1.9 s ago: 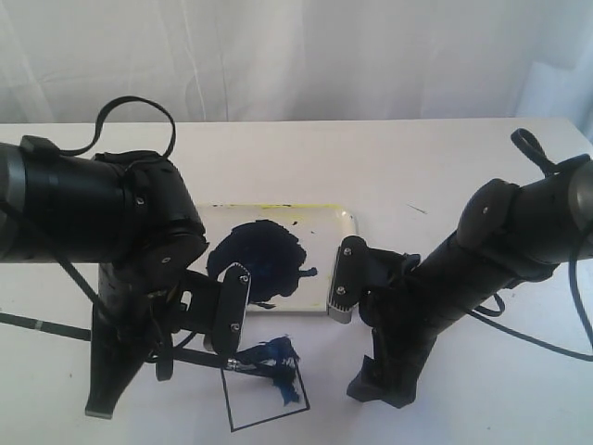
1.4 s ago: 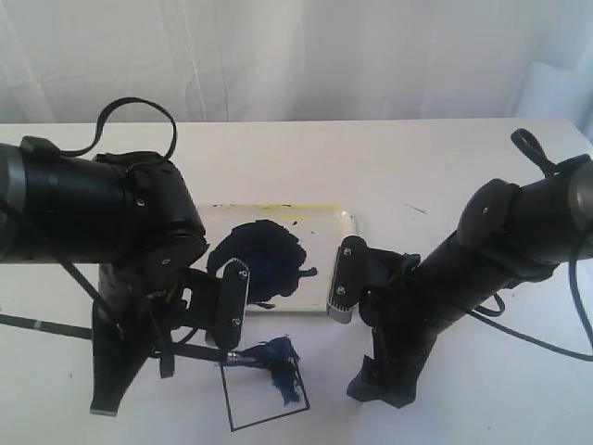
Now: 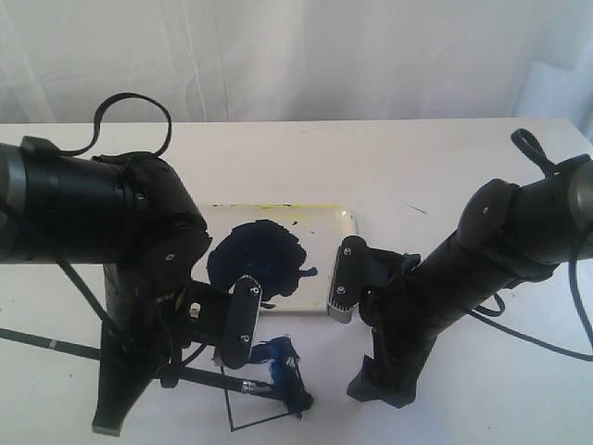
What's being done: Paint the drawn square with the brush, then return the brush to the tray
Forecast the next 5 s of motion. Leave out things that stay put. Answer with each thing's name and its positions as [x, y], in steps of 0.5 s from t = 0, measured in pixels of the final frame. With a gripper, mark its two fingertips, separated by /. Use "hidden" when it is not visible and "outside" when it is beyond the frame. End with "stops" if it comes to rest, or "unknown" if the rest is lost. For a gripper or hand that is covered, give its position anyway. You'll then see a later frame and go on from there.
black paintbrush: [156, 369] [151, 364] [146, 360] [138, 370] [141, 380] [133, 375] [134, 374] [127, 385] [120, 397] [118, 393] [117, 393]
robot's left gripper: [143, 357]/[138, 378] [130, 324]/[126, 345] [126, 347]/[121, 368] [125, 349]/[119, 370] [116, 365]/[109, 387] [131, 357]/[127, 378] [127, 359]/[122, 380] [103, 367]/[97, 389] [77, 380]/[71, 402] [73, 376]/[68, 399] [71, 379]/[66, 402]

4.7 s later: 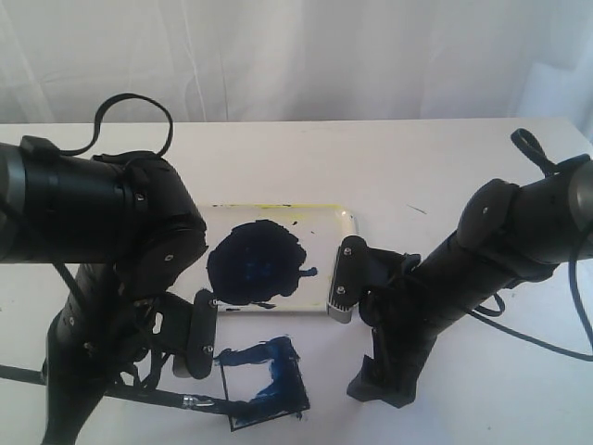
black paintbrush: [117, 391] [118, 395] [114, 385] [105, 363] [108, 350] [119, 382] [120, 373] [121, 368] [122, 367] [123, 362] [128, 368]
robot's left gripper: [70, 376]/[65, 398] [72, 383]/[68, 406] [68, 366]/[63, 389] [61, 348]/[58, 370] [62, 340]/[59, 361] [87, 386]/[82, 407] [69, 347]/[67, 368] [70, 340]/[69, 361] [82, 354]/[79, 376] [81, 317]/[78, 338] [90, 353]/[85, 375]

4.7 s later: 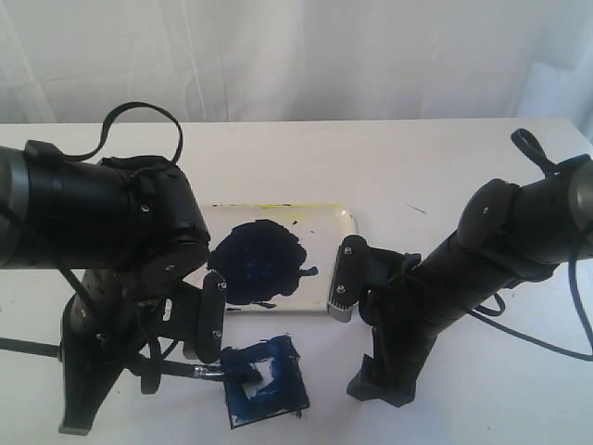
black paintbrush: [124, 362] [130, 373] [128, 368] [132, 352] [132, 341] [135, 334] [138, 330] [142, 325] [152, 326] [155, 329] [154, 324]
robot's left gripper: [88, 347]/[84, 369] [96, 357]/[90, 379] [86, 352]/[80, 373] [93, 318]/[87, 340] [119, 332]/[112, 353] [112, 322]/[107, 343] [109, 303]/[103, 324] [126, 315]/[121, 336] [123, 315]/[116, 336] [121, 314]/[112, 335] [120, 318]/[110, 339]

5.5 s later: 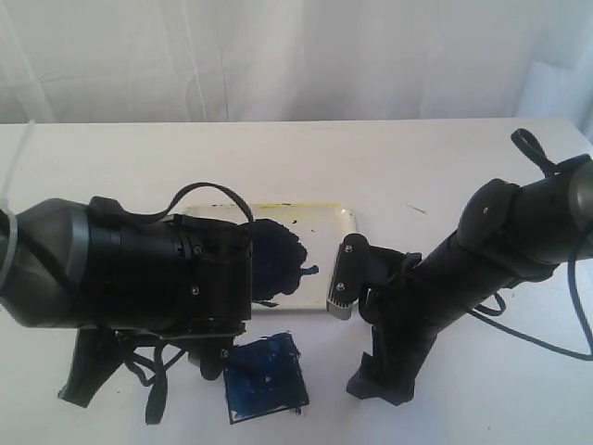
black paintbrush: [152, 317] [155, 314] [155, 309] [143, 285] [124, 248] [139, 217] [155, 220] [155, 235] [154, 239] stops
robot's left gripper: [106, 297]/[97, 318] [119, 322]/[110, 343] [133, 302]/[126, 323] [116, 267]/[111, 289] [94, 220]/[96, 239] [105, 209]/[103, 226] [144, 209]/[143, 224] [145, 220]/[143, 236] [151, 206]/[145, 254] [130, 177]/[129, 224] [101, 165]/[102, 169]
robot's right gripper: [375, 359]/[396, 297] [375, 359]/[396, 297] [375, 358]/[397, 296] [375, 357]/[397, 295] [375, 356]/[397, 295] [375, 355]/[398, 294] [375, 355]/[398, 294] [375, 355]/[398, 294] [375, 355]/[398, 294] [380, 333]/[404, 269] [377, 268]/[417, 228]

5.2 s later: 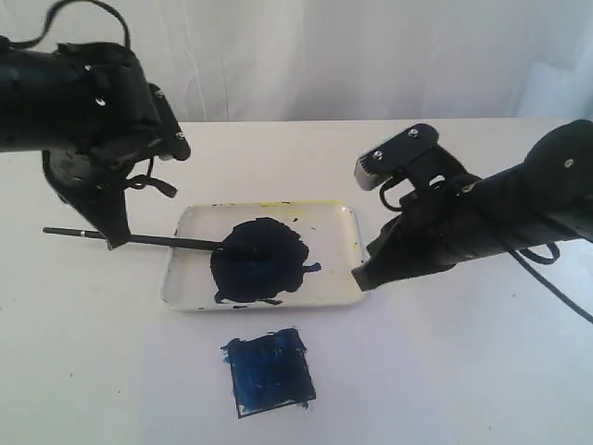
robot's left gripper: [70, 185]/[73, 188] outside outside outside outside outside outside outside outside stops
robot's right gripper: [405, 224]/[409, 222] outside outside outside outside outside outside outside outside stops

